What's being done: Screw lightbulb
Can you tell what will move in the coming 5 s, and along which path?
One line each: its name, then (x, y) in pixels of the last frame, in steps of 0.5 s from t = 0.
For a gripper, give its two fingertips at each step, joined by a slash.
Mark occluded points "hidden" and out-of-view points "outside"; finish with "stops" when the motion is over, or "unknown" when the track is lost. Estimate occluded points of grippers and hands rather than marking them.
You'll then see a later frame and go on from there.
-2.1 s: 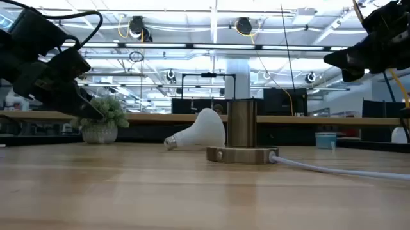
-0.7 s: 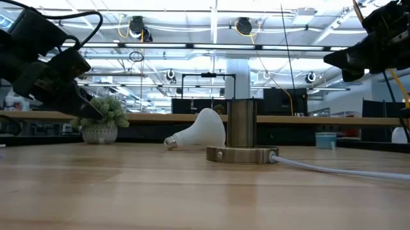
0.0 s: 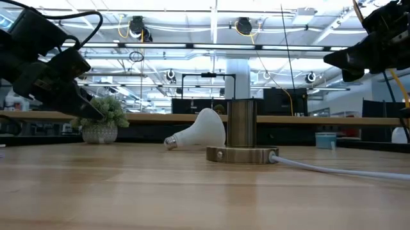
robot's left gripper: (101, 120)/(101, 120) (101, 120)/(101, 120) (101, 120)/(101, 120) (101, 120)/(101, 120) (101, 120)/(101, 120) (101, 120)/(101, 120) (119, 83)/(119, 83) (137, 65)/(137, 65) (167, 61)/(167, 61) (185, 67)/(185, 67) (187, 84)/(187, 84)

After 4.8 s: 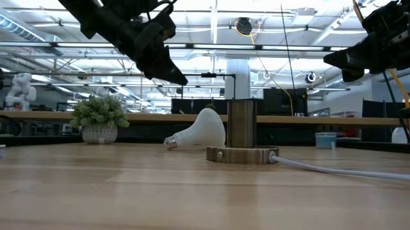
robot's left gripper: (187, 84)/(187, 84) (187, 84)/(187, 84) (186, 84)/(187, 84) (186, 85)/(187, 84) (186, 85)/(186, 84) (187, 84)/(187, 83) (185, 87)/(187, 84) (174, 98)/(179, 93) (174, 130)/(180, 127) (182, 147)/(189, 147) (187, 142)/(192, 142)

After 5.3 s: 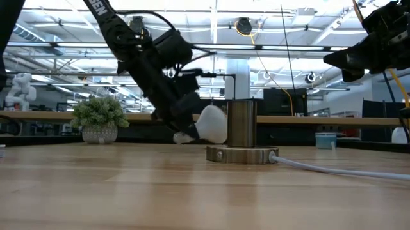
white light bulb: (205, 127) (228, 57) (235, 37) (246, 38) (251, 34) (254, 40) (249, 47) (253, 45) (254, 47) (243, 54) (243, 55)
robot's left gripper: (193, 136)/(199, 136) (220, 75)/(225, 70) (226, 52)/(230, 44) (244, 65)/(250, 55) (246, 62)/(252, 52) (245, 71)/(250, 63) (243, 78)/(248, 72) (248, 76)/(254, 69) (252, 83)/(259, 77) (248, 92)/(255, 86) (247, 94)/(254, 88)
robot's right gripper: (325, 59)/(325, 59) (327, 59)/(327, 59) (316, 61)/(316, 61) (325, 109)/(325, 109) (276, 86)/(276, 87) (271, 75)/(269, 80) (269, 55)/(265, 62) (275, 49)/(270, 58) (280, 46)/(274, 56) (277, 39)/(271, 50) (282, 45)/(276, 56)

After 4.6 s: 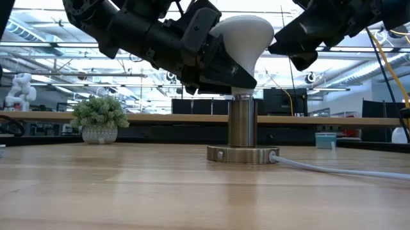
white light bulb: (242, 52) (243, 56) (243, 56) (252, 63) (251, 63) (253, 61) stops
robot's left gripper: (248, 93)/(255, 86) (247, 94)/(254, 88) (243, 102)/(250, 97) (244, 101)/(250, 96) (243, 101)/(249, 97) stops
robot's right gripper: (276, 36)/(270, 47) (283, 45)/(277, 55) (287, 53)/(280, 63) (287, 54)/(280, 63) (285, 56)/(278, 64) (290, 50)/(282, 59) (301, 67)/(293, 75) (281, 112)/(277, 111) (269, 87)/(264, 92) (271, 73)/(266, 77) (276, 64)/(270, 68)

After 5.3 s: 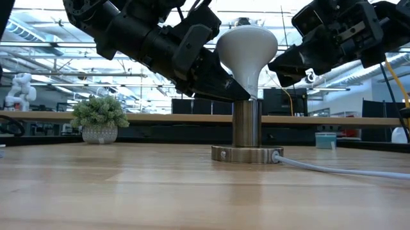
robot's left gripper: (243, 102)/(248, 99) (244, 101)/(248, 100) (245, 99)/(249, 98) (245, 98)/(249, 98) (246, 99)/(249, 97) (244, 100)/(249, 98) (246, 79)/(251, 74) (243, 85)/(247, 81) (242, 86)/(246, 82) (238, 93)/(241, 91) (236, 96)/(239, 94)
robot's right gripper: (276, 60)/(269, 65) (279, 56)/(271, 62) (272, 61)/(266, 65) (269, 62)/(264, 65) (271, 55)/(265, 59) (271, 56)/(266, 60) (271, 56)/(266, 60) (272, 60)/(266, 63) (272, 60)/(267, 64) (275, 67)/(269, 70) (284, 100)/(281, 102)

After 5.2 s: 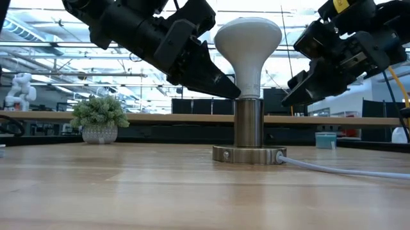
white light bulb: (248, 54) (248, 54) (239, 74) (223, 113) (221, 129) (229, 130) (243, 130) (253, 131) (244, 105) (226, 61) (211, 26)
robot's left gripper: (236, 97)/(238, 95) (190, 107)/(191, 106) (197, 102)/(197, 102) (192, 120)/(192, 120) (194, 121)/(195, 120) (207, 101)/(219, 89) (224, 94)/(239, 86) (240, 135)/(256, 133) (246, 126)/(254, 126) (214, 52)/(221, 49) (222, 57)/(225, 47)
robot's right gripper: (285, 102)/(284, 103) (304, 120)/(304, 120) (305, 79)/(305, 79) (293, 84)/(293, 84) (288, 95)/(289, 96) (294, 112)/(295, 113) (299, 119)/(299, 120) (300, 121)/(301, 122) (302, 124)/(302, 125) (307, 129)/(307, 130) (293, 100)/(293, 102)

